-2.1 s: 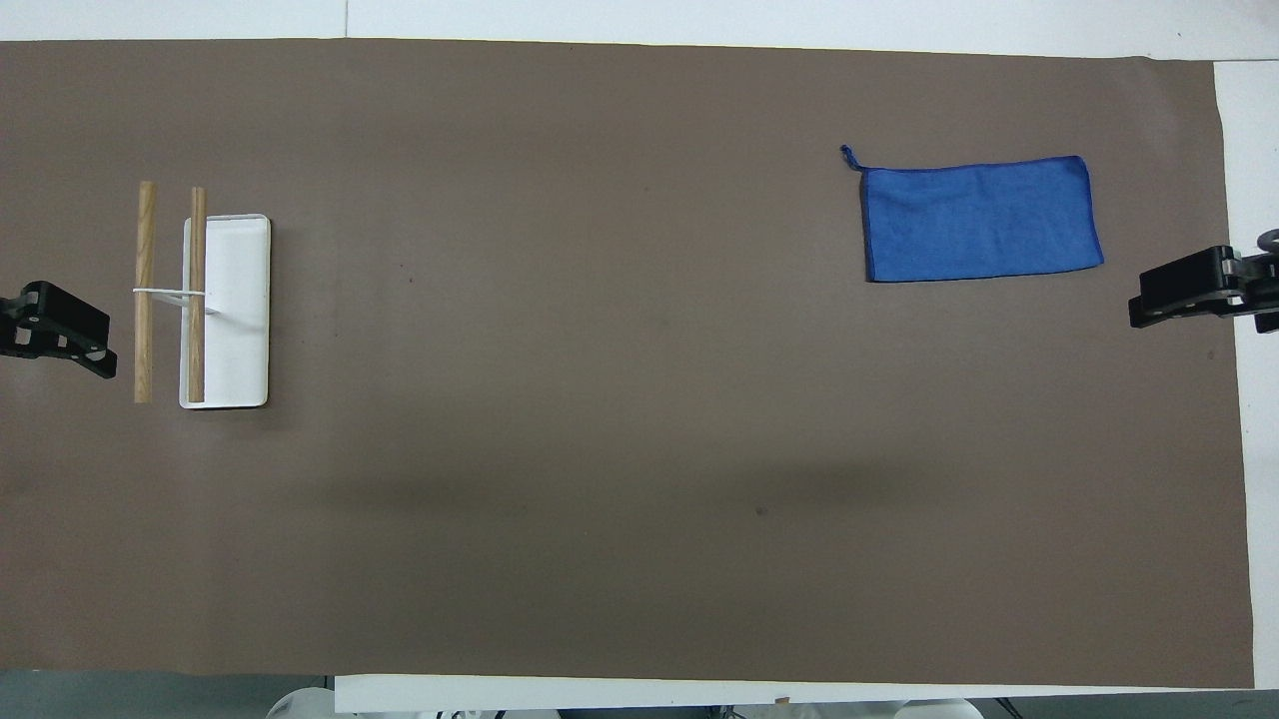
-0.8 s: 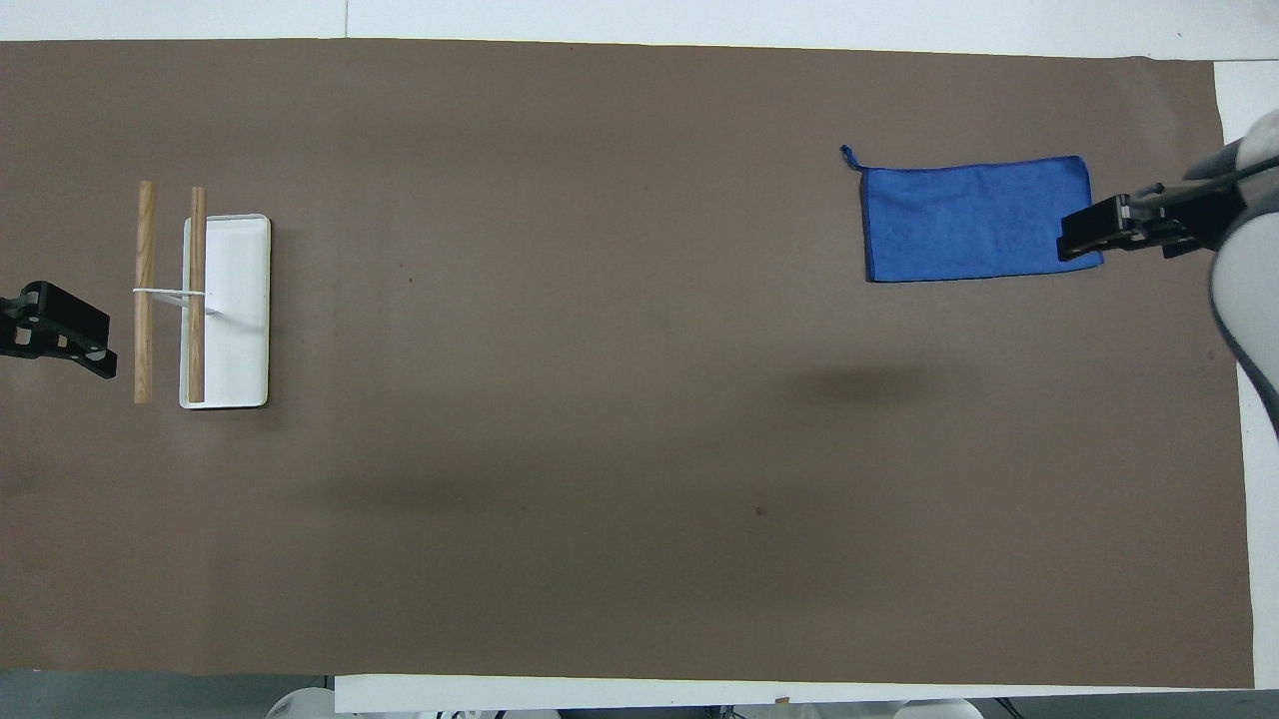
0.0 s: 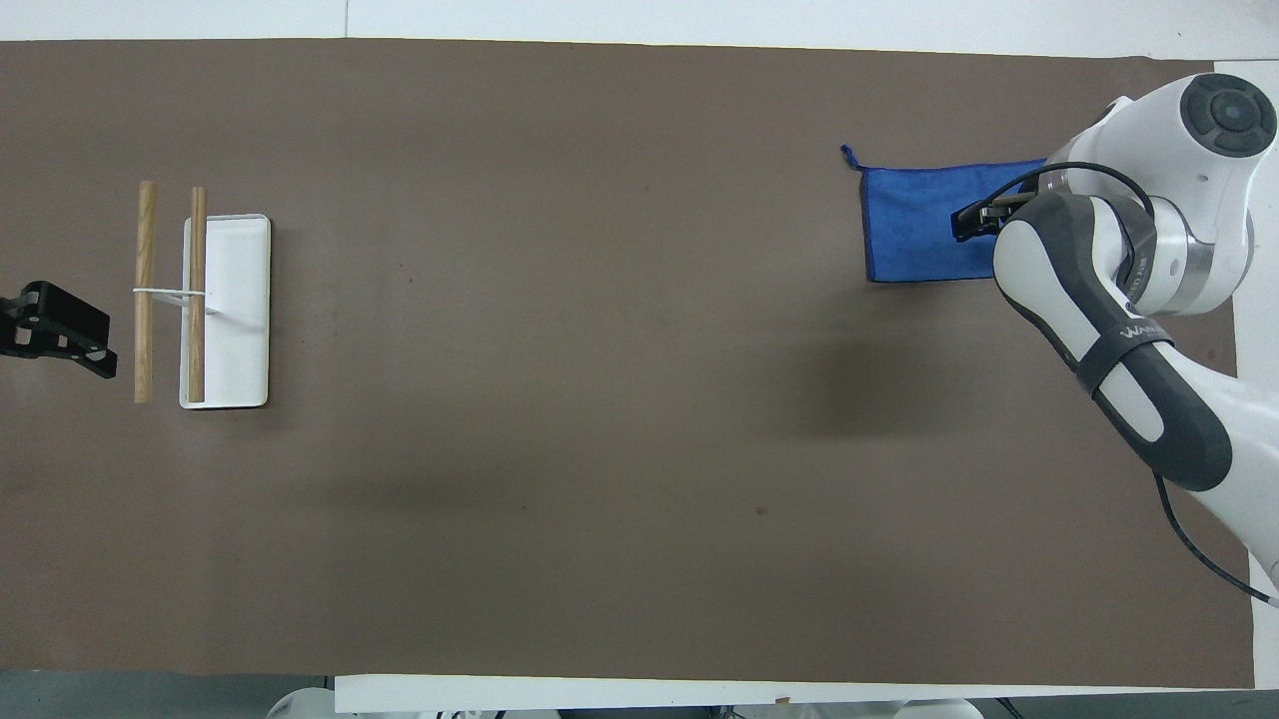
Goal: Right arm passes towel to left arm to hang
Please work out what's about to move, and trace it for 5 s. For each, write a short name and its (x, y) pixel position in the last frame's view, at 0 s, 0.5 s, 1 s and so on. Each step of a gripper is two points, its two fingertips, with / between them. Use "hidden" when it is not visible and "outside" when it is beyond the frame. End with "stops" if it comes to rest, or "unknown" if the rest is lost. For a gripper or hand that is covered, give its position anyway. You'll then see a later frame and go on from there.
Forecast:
blue towel: (979, 220) (979, 220) (979, 220) (975, 223) (971, 233) (963, 252) (820, 290) (649, 327) (609, 328) (584, 333) (584, 336)
robot's left gripper: (101, 365)/outside (101, 365)/outside (101, 365)/outside (101, 365)/outside (101, 365)/outside (101, 365)/outside (164, 276)/(53, 292) (386, 231)/(303, 280) (502, 296)/(446, 373) (513, 286)/(481, 355) (516, 321)/(507, 339)
robot's right gripper: (1030, 228)/(960, 233) (1041, 238)/(975, 244) (1017, 240)/(955, 246) (1007, 241)/(964, 244) (992, 252)/(983, 253) (987, 259)/(977, 259) (838, 289)/(829, 284) (668, 301)/(660, 292) (636, 300)/(630, 288) (613, 307)/(607, 295) (613, 308)/(608, 296)

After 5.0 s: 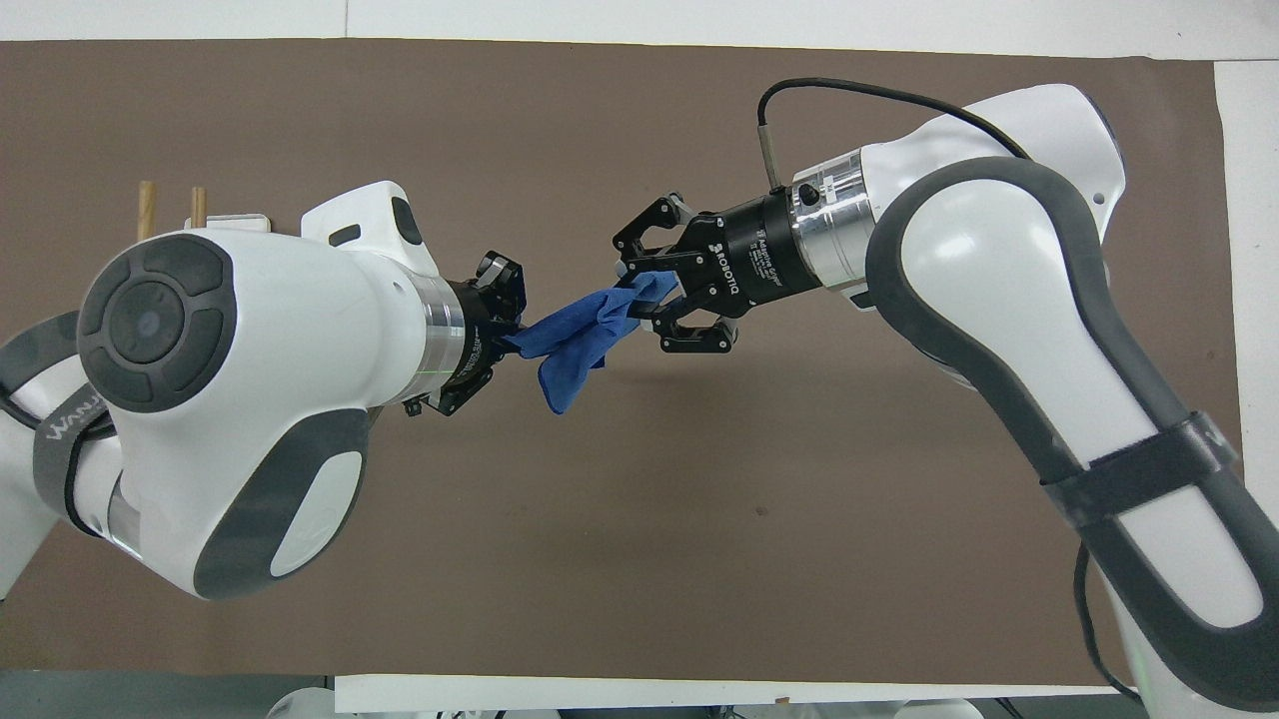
blue towel: (583, 336) (587, 338) (474, 315) (431, 309) (359, 280) (241, 244) (180, 238) (163, 229) (161, 233) (166, 236) (178, 236)
robot's left gripper: (516, 320)/(507, 339) (512, 329)/(511, 331) (449, 284)/(448, 286) (378, 245)/(376, 246) (276, 211)/(274, 212) (146, 185)/(144, 186) (59, 155)/(57, 156) outside outside (15, 234)/(13, 235) (43, 237)/(6, 258)
robot's right gripper: (613, 308)/(608, 296) (614, 309)/(607, 295) (699, 329)/(650, 281) (947, 259)/(867, 246) (1183, 276)/(1067, 272) (1273, 299)/(1146, 300) (1262, 295)/(1139, 298) (1265, 300)/(1141, 302) (1268, 305)/(1144, 307) outside/(1197, 316) outside/(1195, 317)

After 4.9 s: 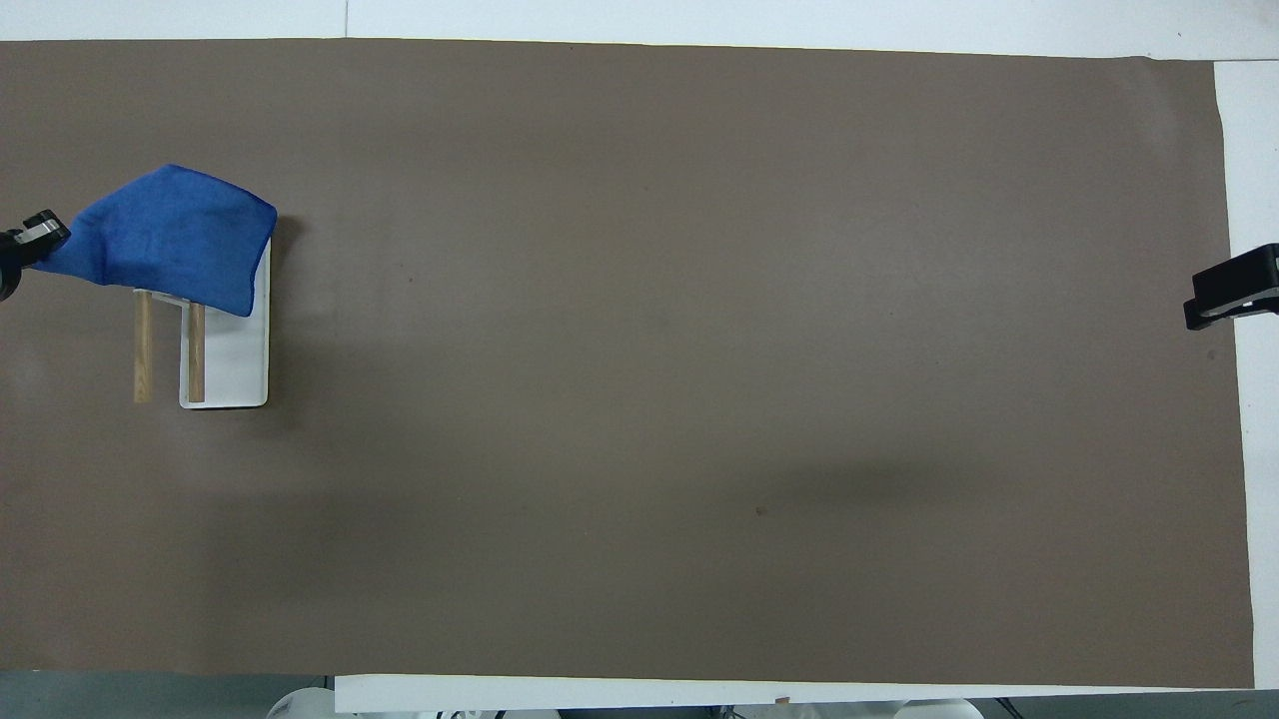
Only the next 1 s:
robot's left gripper: (34, 244)/(19, 253) (18, 190)/outside (48, 187)/outside

